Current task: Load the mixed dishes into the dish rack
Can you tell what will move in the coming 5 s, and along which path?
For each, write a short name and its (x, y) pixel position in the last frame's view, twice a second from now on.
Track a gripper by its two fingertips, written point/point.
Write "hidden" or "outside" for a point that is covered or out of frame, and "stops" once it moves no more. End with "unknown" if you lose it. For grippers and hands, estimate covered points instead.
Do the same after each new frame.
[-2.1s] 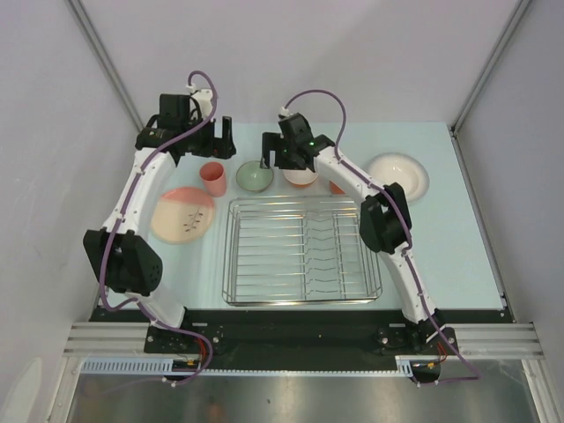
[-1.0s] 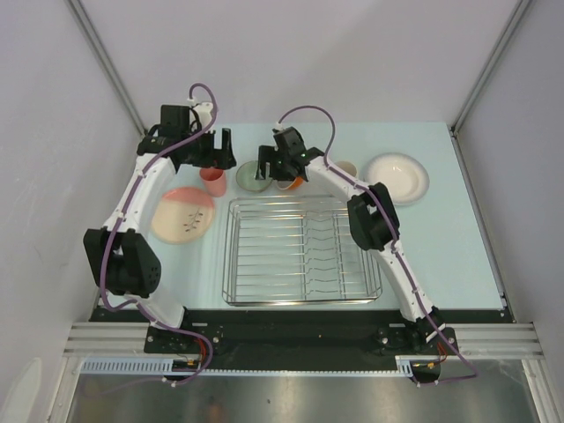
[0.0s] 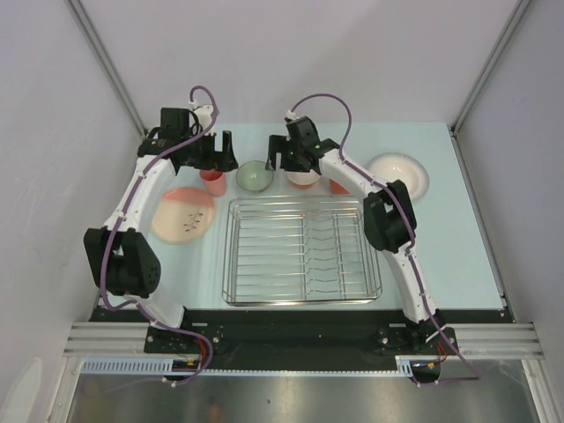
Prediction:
green bowl: (255, 176) (255, 176) (255, 176) (254, 177) (253, 180) (258, 181) hidden (346, 221) (353, 231) stops
robot's right gripper: (266, 169)/(290, 170) (251, 172)/(274, 172) (255, 179)/(277, 179) (257, 186)/(274, 186) (265, 185)/(266, 184) (274, 177)/(276, 176) (336, 170)/(339, 169) (368, 212)/(370, 212) (373, 223)/(375, 223) (346, 233)/(370, 226) (325, 168)/(359, 169)

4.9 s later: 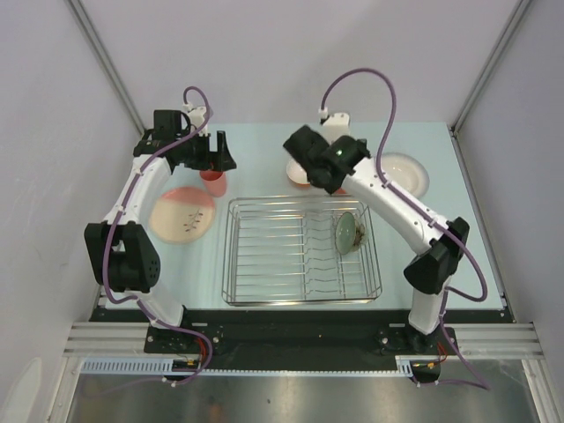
orange bowl with white interior: (304, 171) (304, 171) (304, 171) (304, 172) (292, 173) (300, 182) (329, 216) (342, 231) (349, 259) (352, 265) (355, 268)
robot's left gripper: (211, 163)/(235, 165) (211, 164)/(235, 165) (211, 164)/(235, 165) (211, 164)/(234, 165) (210, 164)/(234, 165) (210, 164)/(233, 165) (211, 164)/(234, 165) (237, 161)/(255, 167) (256, 189)/(272, 200) (249, 193)/(266, 206) (233, 191)/(252, 203)
robot's right gripper: (327, 173)/(360, 174) (301, 142)/(327, 147) (302, 169)/(325, 174) (304, 179)/(321, 184) (309, 177)/(310, 177) (319, 169)/(320, 169) (350, 207)/(351, 207) (367, 227)/(368, 227) (374, 258)/(376, 258) (369, 265)/(370, 264) (376, 260)/(377, 259)

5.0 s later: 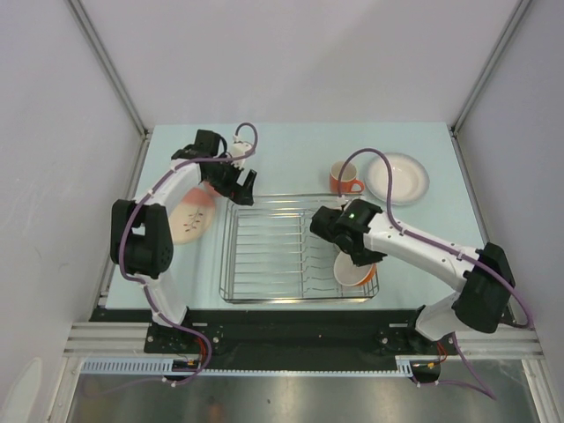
orange bowl with white interior: (355, 268) (348, 267) (337, 268) stops
white deep plate: (397, 178) (397, 178) (397, 178) (397, 178) (397, 178) (397, 178) (397, 178) (396, 177) (392, 170) (396, 170) (356, 148)
wire dish rack: (300, 249) (290, 245) (282, 244) stops
robot's left gripper: (233, 191)/(252, 203) (225, 190)/(245, 201) (227, 190)/(246, 201) (229, 191)/(248, 201) (230, 185)/(249, 195) (228, 181)/(248, 192) (226, 181)/(246, 190) stops
robot's right gripper: (376, 260)/(377, 259) (364, 253)/(365, 252) (341, 254)/(352, 248) (332, 210)/(367, 206) (397, 187)/(420, 207) (399, 195)/(416, 217) (397, 187)/(410, 209) (404, 191)/(408, 202) (404, 186)/(405, 187) (412, 178)/(413, 179) (400, 134)/(401, 134)

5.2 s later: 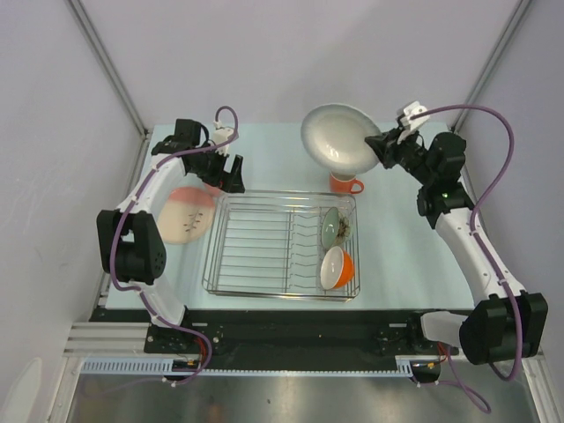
white deep plate: (341, 139) (320, 178) (307, 191) (306, 185) (307, 190) (306, 191) (309, 192) (309, 192) (307, 193) (316, 196) (316, 196)
robot's left gripper: (223, 181)/(244, 190) (223, 181)/(243, 190) (222, 183)/(243, 192) (223, 186)/(243, 195) (223, 186)/(243, 194) (223, 186)/(244, 194) (224, 186)/(244, 194) (224, 187)/(244, 195) (224, 187)/(244, 195) (225, 183)/(245, 192) (215, 167)/(237, 177)
robot's right gripper: (370, 135)/(372, 134) (339, 170)/(340, 168) (325, 181)/(325, 179) (324, 169)/(325, 167) (326, 179)/(326, 177) (326, 180)/(327, 178) (331, 182)/(332, 180) (330, 182)/(331, 180) (329, 185)/(330, 182) (325, 203)/(339, 173) (307, 188)/(328, 158)

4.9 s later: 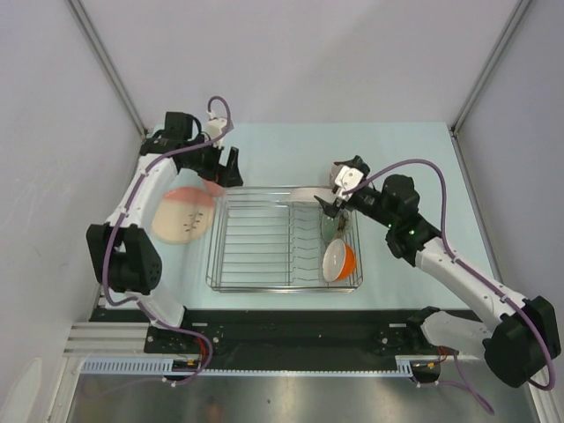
green bowl: (335, 221) (335, 221) (335, 221) (335, 221) (338, 221) (355, 220) (373, 220) (380, 221) stops
orange bowl with white interior: (338, 260) (338, 260) (338, 260) (338, 260) (341, 260) (357, 260) (374, 260) (381, 260) stops
white deep plate: (316, 196) (316, 196) (316, 196) (316, 196) (319, 195) (337, 195) (356, 194) (362, 194) stops
wire dish rack: (285, 239) (285, 239) (285, 239) (285, 239) (287, 239) (304, 237) (322, 236) (328, 235) stops
robot's left gripper: (221, 173)/(242, 182) (170, 201)/(195, 205) (147, 225)/(172, 226) (140, 234)/(164, 233) (138, 231)/(161, 228) (151, 224)/(173, 223) (164, 217)/(186, 218) (170, 216)/(192, 218) (146, 199)/(172, 200) (149, 207)/(173, 205) (153, 207)/(175, 206)
robot's right gripper: (315, 195)/(333, 164) (229, 186)/(247, 159) (210, 205)/(224, 182) (199, 221)/(210, 193) (203, 223)/(213, 194) (223, 215)/(236, 187) (250, 205)/(266, 181) (244, 201)/(260, 176) (216, 215)/(231, 191) (216, 223)/(232, 201) (215, 227)/(231, 212)

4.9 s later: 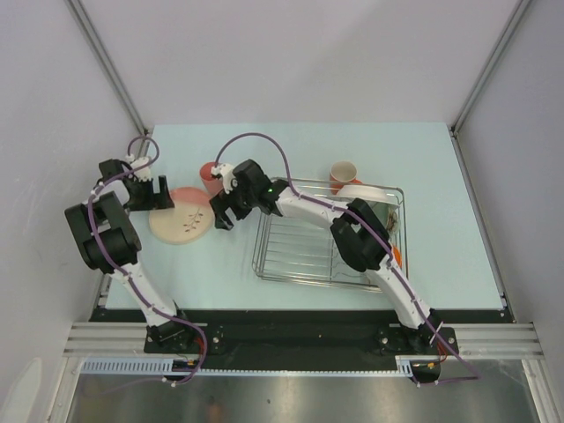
pink and cream plate: (182, 215) (185, 216) (196, 219) (204, 219) (206, 219) (206, 219) (204, 227) (205, 263) (209, 254) (210, 243) (215, 236)
robot's left gripper: (150, 207)/(173, 205) (158, 208)/(177, 209) (170, 215)/(185, 216) (176, 221)/(180, 221) (178, 221)/(178, 221) (177, 220)/(181, 220) (181, 218)/(194, 217) (189, 216)/(195, 216) (191, 223)/(200, 222) (197, 225)/(202, 225) (203, 226)/(204, 226)
robot's right gripper: (217, 226)/(233, 209) (214, 228)/(230, 217) (214, 225)/(231, 216) (219, 219)/(237, 211) (233, 212)/(237, 210) (236, 210)/(236, 210) (234, 216)/(234, 216) (218, 233)/(218, 233) (224, 220)/(224, 219) (221, 211)/(222, 211) (225, 202)/(225, 202)

